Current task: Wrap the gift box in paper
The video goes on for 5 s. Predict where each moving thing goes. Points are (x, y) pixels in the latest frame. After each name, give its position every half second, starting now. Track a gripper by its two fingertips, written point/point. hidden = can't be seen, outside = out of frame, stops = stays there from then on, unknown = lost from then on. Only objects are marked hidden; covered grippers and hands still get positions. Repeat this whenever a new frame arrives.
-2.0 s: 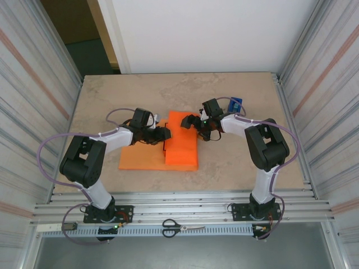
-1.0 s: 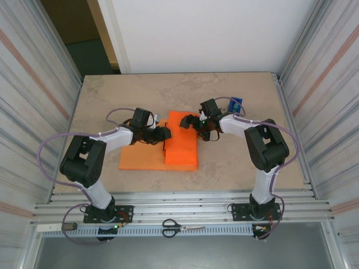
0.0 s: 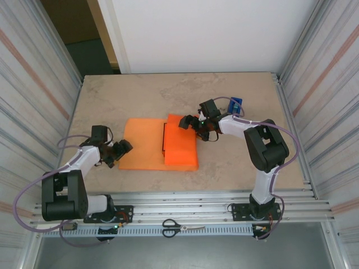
orange wrapping paper: (160, 143) (161, 143) (162, 142) (161, 142) (162, 141) (164, 141) (171, 141) (177, 141) (181, 141) stops
robot's left gripper: (119, 159)/(130, 149) (125, 158)/(132, 150) (130, 150)/(137, 143) (128, 148)/(132, 141) (132, 145)/(133, 143) (140, 139)/(140, 139) (163, 134)/(163, 134) (180, 138)/(180, 138) (184, 142)/(184, 142) (185, 143)/(185, 143) (188, 144)/(188, 144)
robot's right gripper: (181, 128)/(195, 136) (181, 128)/(195, 136) (180, 128)/(195, 136) (180, 128)/(195, 136) (179, 128)/(194, 135) (179, 128)/(194, 135) (179, 128)/(194, 135) (179, 128)/(194, 135) (179, 128)/(194, 135) (180, 128)/(195, 136) (190, 121)/(203, 130)

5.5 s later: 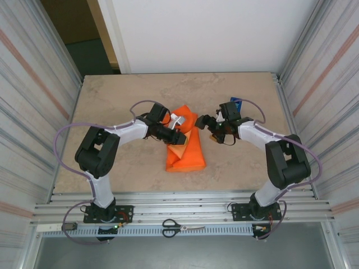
robot's left gripper: (187, 144)/(188, 144) (187, 144)/(192, 144) (187, 144)/(192, 144) (187, 143)/(192, 143) (172, 129)/(179, 127) (161, 138)/(173, 132) (165, 141)/(177, 136) (167, 141)/(181, 136) stops
robot's right gripper: (196, 126)/(209, 136) (193, 121)/(206, 131) (186, 129)/(200, 137) (189, 134)/(199, 140) (189, 135)/(198, 139) (189, 135)/(198, 139) (189, 135)/(197, 140) (190, 135)/(197, 140) (190, 135)/(198, 140) (192, 133)/(202, 139) (192, 133)/(199, 137)

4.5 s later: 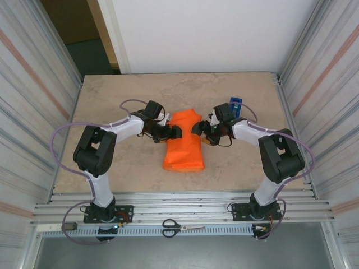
robot's left gripper: (169, 140)/(181, 138) (169, 141)/(181, 138) (169, 140)/(181, 138) (169, 140)/(181, 138) (169, 140)/(181, 138) (169, 132)/(179, 131) (187, 133)/(188, 133) (189, 138)/(189, 138) stops
robot's right gripper: (192, 133)/(202, 139) (192, 133)/(199, 137) (189, 134)/(201, 141) (190, 134)/(202, 140) (191, 135)/(199, 140) (191, 135)/(198, 139) (191, 135)/(198, 139) (191, 135)/(199, 139) (203, 119)/(212, 125) (235, 111)/(237, 113) (236, 113)/(238, 116)

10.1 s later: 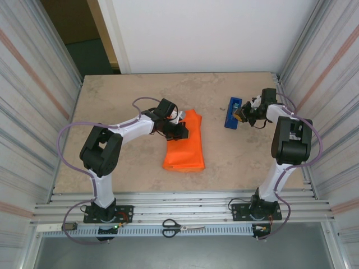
strip of clear tape: hidden (234, 109) (233, 115) (232, 120) (233, 123) (232, 126) (232, 128) (233, 128) (234, 129) (235, 132) (227, 132)
robot's right gripper: (234, 115)/(234, 115) (233, 110)/(233, 110) (232, 118)/(232, 118) (229, 129)/(229, 129) (232, 125)/(232, 125) (231, 128)/(231, 129) (231, 130)/(231, 131) (233, 131)/(233, 131) (234, 131)/(234, 131) (235, 134)/(235, 135) (231, 132)/(231, 132)

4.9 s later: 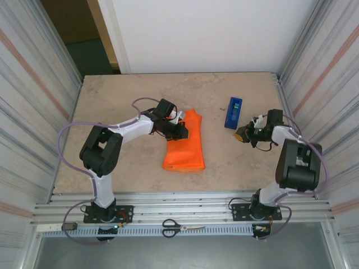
strip of clear tape: (233, 134) (203, 124) (199, 137) (196, 135) (195, 134) (198, 139) stops
robot's right gripper: (233, 134)/(233, 134) (202, 127)/(202, 127) (198, 142)/(198, 142) (197, 137)/(197, 138) (195, 135)/(195, 135) (199, 141)/(199, 141) (199, 142)/(199, 143) (198, 142)/(199, 143) (195, 140)/(198, 142) (193, 139)/(199, 142) (191, 138)/(201, 142)

